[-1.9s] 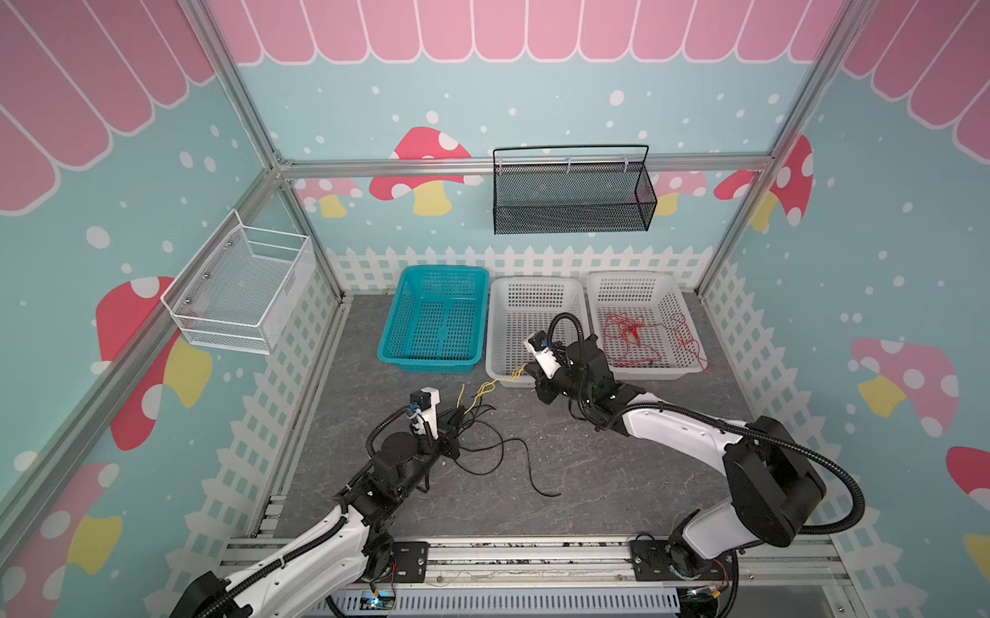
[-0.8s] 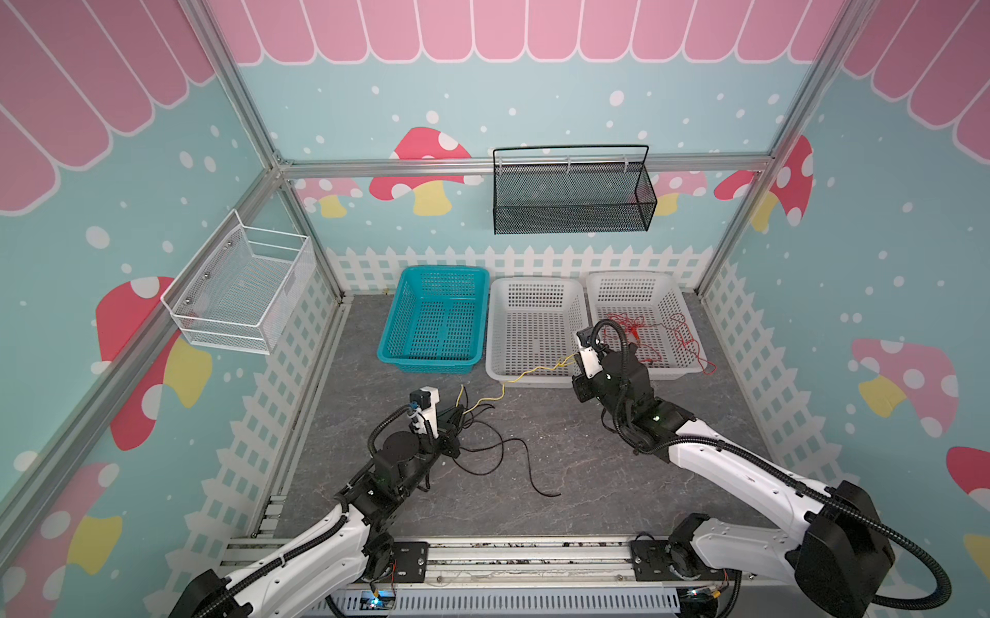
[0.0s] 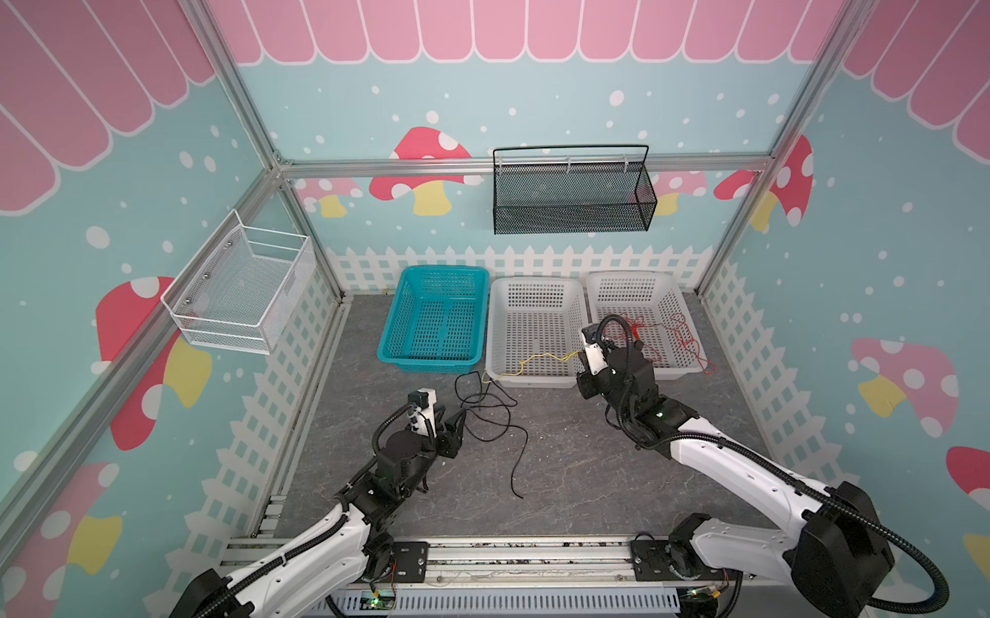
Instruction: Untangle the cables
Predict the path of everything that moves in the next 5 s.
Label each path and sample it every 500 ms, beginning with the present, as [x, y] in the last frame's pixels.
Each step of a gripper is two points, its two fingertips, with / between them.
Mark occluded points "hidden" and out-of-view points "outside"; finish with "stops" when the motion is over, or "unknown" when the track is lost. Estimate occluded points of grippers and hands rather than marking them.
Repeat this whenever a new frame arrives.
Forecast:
yellow cable: [529, 365] [521, 372] [519, 371] [518, 370] [516, 370] [515, 373] [513, 377] [510, 379] [505, 379] [500, 377] [497, 379]
robot's left gripper: [445, 407]/[465, 411] [446, 410]/[469, 414] [453, 404]/[479, 409] [462, 399]/[482, 403] [470, 399]/[474, 400] [470, 399]/[471, 400] [466, 395]/[467, 395] [459, 398]/[460, 398] [451, 399]/[465, 401] stops
robot's right gripper: [580, 354]/[580, 354] [563, 363]/[563, 363] [560, 363]/[560, 363] [558, 358]/[558, 358] [560, 355]/[560, 355] [560, 356]/[560, 356] [557, 367]/[557, 367] [570, 371]/[570, 371] [571, 375]/[571, 375] [549, 365]/[549, 365] [542, 369]/[542, 369]

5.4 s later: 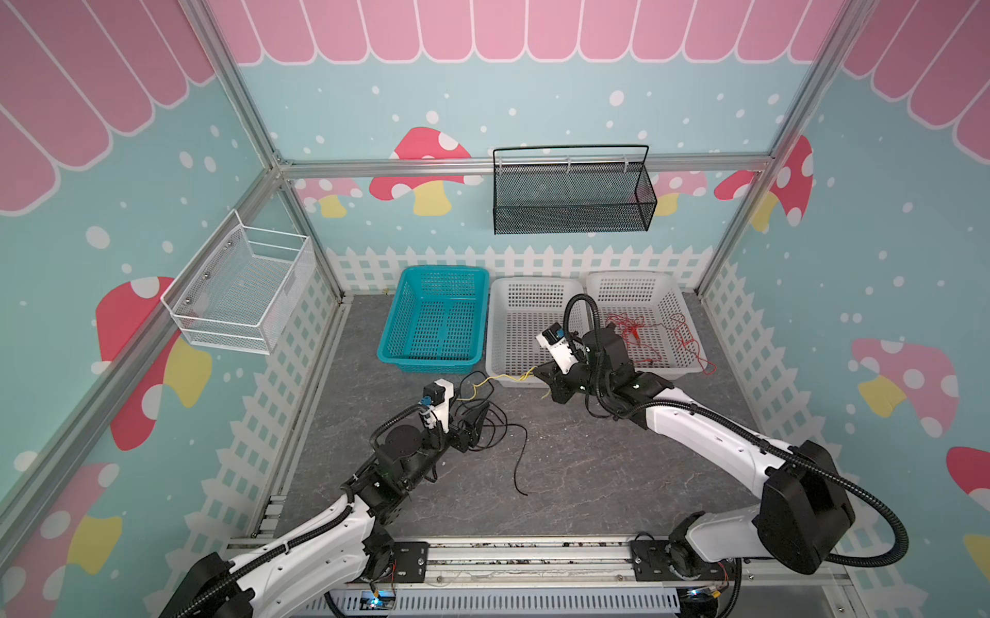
yellow cable: [495, 382] [497, 385] [498, 387] [502, 384] [504, 379] [503, 364] [503, 335] [521, 334] [517, 333] [507, 340] [498, 348]
robot's left gripper: [461, 391]/[488, 404] [470, 383]/[495, 397] [483, 386]/[485, 386] [485, 385]/[486, 386] [475, 386]/[476, 386] [471, 386]/[485, 392] [472, 378]/[499, 389] [466, 375]/[496, 387] [456, 384]/[485, 395] [447, 391]/[477, 400] [445, 394]/[475, 404]
robot's right gripper: [534, 371]/[534, 371] [532, 375]/[532, 375] [534, 374]/[534, 374] [546, 364]/[546, 364] [570, 354]/[570, 354] [568, 351]/[568, 351] [570, 335]/[570, 335] [585, 324]/[585, 324] [575, 315]/[575, 315] [557, 321]/[557, 321] [558, 336]/[558, 336]

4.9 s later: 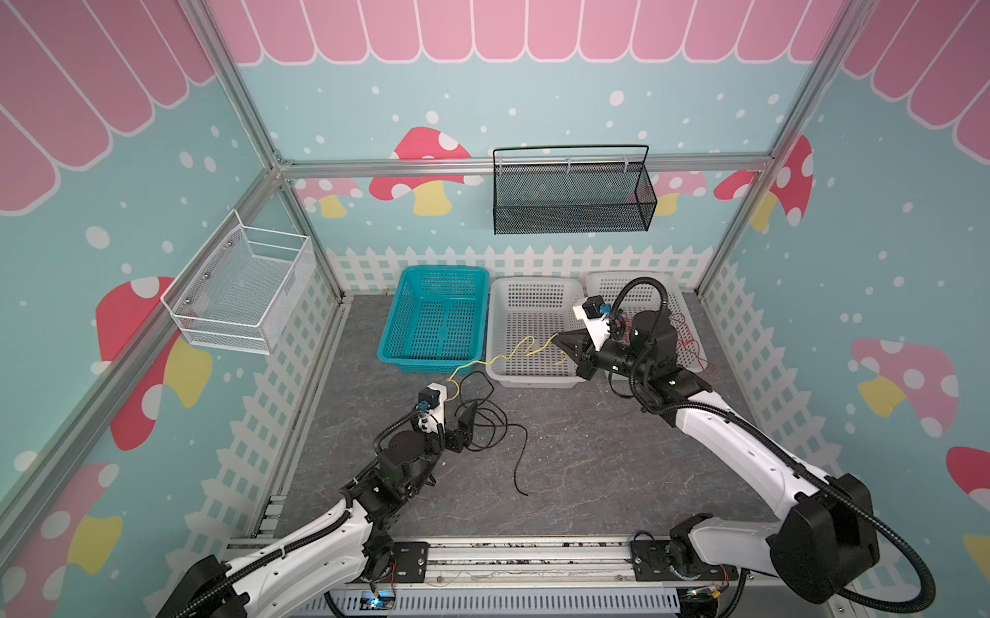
yellow cable: [497, 358] [509, 323] [551, 305] [546, 327] [546, 333] [543, 339] stops
robot's left gripper: [445, 393]/[475, 403] [441, 393]/[471, 402] [436, 397]/[467, 405] [436, 399]/[466, 407] [434, 402]/[465, 409] [433, 402]/[463, 409] [432, 403]/[462, 410] [437, 409]/[467, 417] [447, 414]/[476, 424] [441, 413]/[471, 421] [439, 412]/[470, 420]
robot's right gripper: [553, 338]/[553, 338] [587, 314]/[587, 314] [625, 299]/[625, 299] [599, 320]/[599, 320] [583, 335]/[583, 335] [579, 352]/[582, 352] [574, 346]/[596, 347] [568, 362]/[591, 357] [528, 396]/[543, 385] [519, 431]/[537, 421] [517, 437]/[530, 431]

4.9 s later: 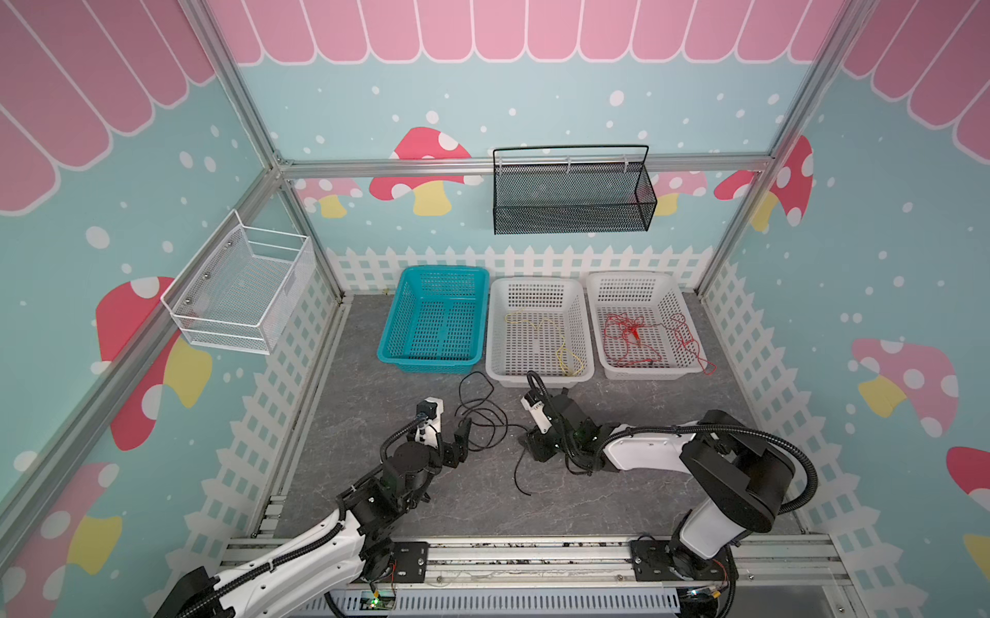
black cable: [501, 436] [510, 425] [514, 405] [516, 382] [519, 377] [522, 374] [525, 369] [524, 365] [506, 358] [510, 366] [503, 375]
robot's left gripper: [440, 412]/[470, 420] [440, 413]/[470, 420] [442, 409]/[472, 417] [461, 408]/[489, 424] [483, 411]/[508, 433] [507, 408]/[528, 432] [515, 410]/[525, 420] [519, 408]/[520, 409] [510, 391]/[511, 392] [494, 399]/[496, 399] [488, 388]/[489, 388]
robot's right gripper: [517, 437]/[532, 431] [524, 414]/[524, 414] [541, 383]/[541, 383] [539, 358]/[539, 358] [537, 348]/[537, 348] [542, 340]/[542, 340] [544, 340]/[544, 340] [547, 338]/[547, 338] [541, 340]/[541, 340] [534, 344]/[534, 344] [516, 355]/[516, 355]

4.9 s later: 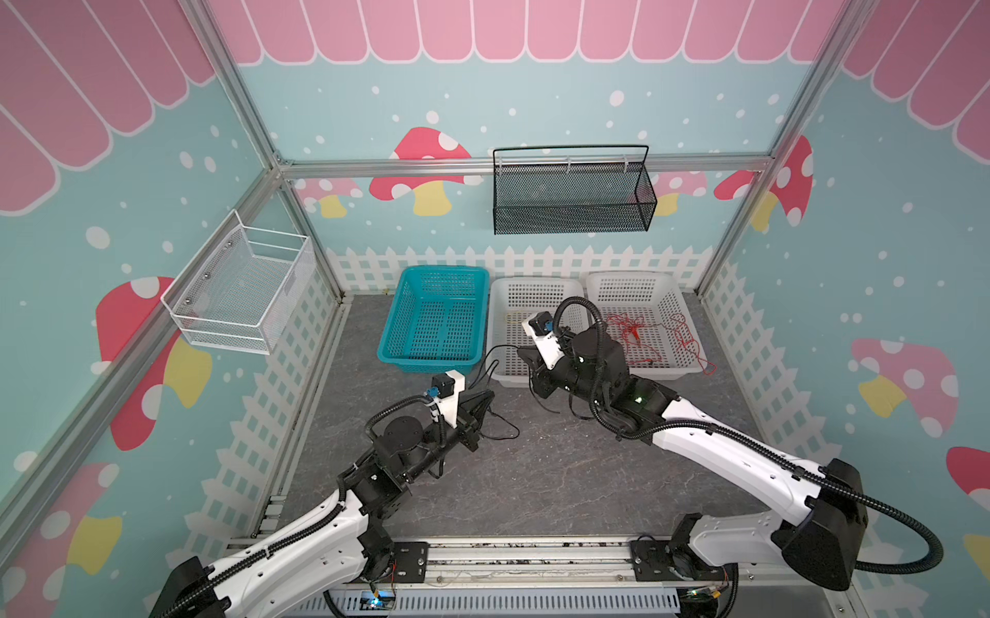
black cable: [504, 372] [498, 385] [497, 394] [492, 392] [481, 389] [473, 376] [467, 359] [460, 345] [453, 332] [447, 331] [441, 339]
black cable: [483, 425] [481, 422] [477, 425] [469, 424] [463, 426] [469, 419] [479, 408] stops
robot's left gripper: [491, 393]/[492, 393] [489, 380]/[490, 381] [484, 372]/[490, 376] [481, 372]/[483, 373] [467, 350]/[469, 351] [468, 363]/[469, 363] [450, 346]/[451, 346] [437, 321]/[439, 321] [447, 319]/[448, 319] [434, 313]/[436, 313] [422, 319]/[454, 313]
robot's right gripper: [519, 351]/[519, 351] [500, 368]/[500, 368] [494, 380]/[494, 380] [495, 380]/[495, 380] [501, 378]/[501, 378] [499, 379]/[499, 379] [464, 338]/[464, 338] [444, 306]/[444, 306] [451, 298]/[456, 296] [458, 313]/[474, 306] [479, 309]/[497, 301]

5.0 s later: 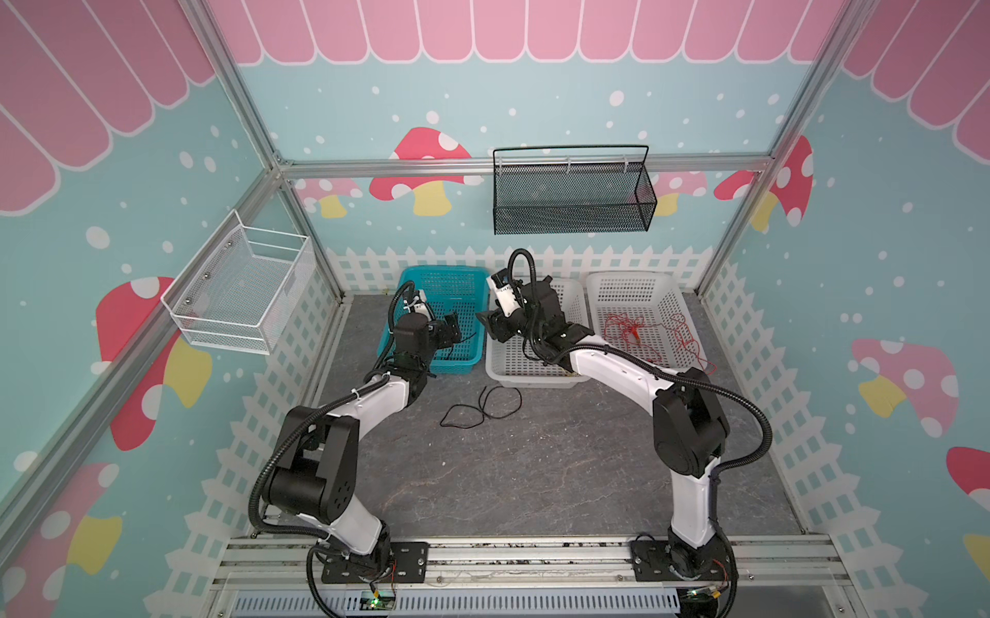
black cable: [481, 406] [481, 406] [481, 406] [481, 406] [482, 409] [485, 414] [473, 404] [458, 372] [434, 334] [432, 317] [437, 329]
robot's left gripper: [423, 318]/[455, 313] [447, 356]/[483, 360] [426, 405]/[462, 400] [431, 426]/[463, 416] [439, 435]/[465, 425] [453, 419]/[454, 419] [440, 396]/[441, 396] [428, 369]/[430, 369] [402, 322]/[403, 322] [407, 294]/[408, 293] [407, 314]/[439, 303]
robot's right gripper: [480, 311]/[498, 302] [493, 333]/[511, 323] [500, 338]/[518, 327] [504, 347]/[522, 337] [505, 350]/[523, 339] [507, 352]/[525, 341] [508, 353]/[526, 342] [517, 360]/[535, 349] [523, 357]/[542, 347] [526, 360]/[546, 349] [531, 365]/[552, 356]

